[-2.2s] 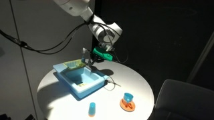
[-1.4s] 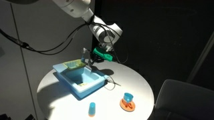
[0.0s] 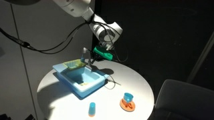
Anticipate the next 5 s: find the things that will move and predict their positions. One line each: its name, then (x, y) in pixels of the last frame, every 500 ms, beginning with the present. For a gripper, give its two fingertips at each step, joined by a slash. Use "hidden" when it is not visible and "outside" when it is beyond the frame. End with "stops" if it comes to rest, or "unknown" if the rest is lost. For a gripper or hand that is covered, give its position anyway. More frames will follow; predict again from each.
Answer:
gripper: (92, 63)/(92, 63) (92, 62)/(92, 62) (92, 62)/(92, 62) (93, 62)/(93, 62) (94, 62)/(94, 62) (98, 64)/(93, 60) (103, 65)/(94, 60) (105, 66)/(95, 60) (105, 64)/(93, 59) (97, 63)/(85, 58) (82, 58)/(70, 53)

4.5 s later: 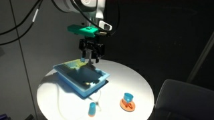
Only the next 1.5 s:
gripper: (96, 63)/(84, 58) (81, 58)/(69, 53) (76, 56)/(64, 51) (75, 56)/(64, 51)

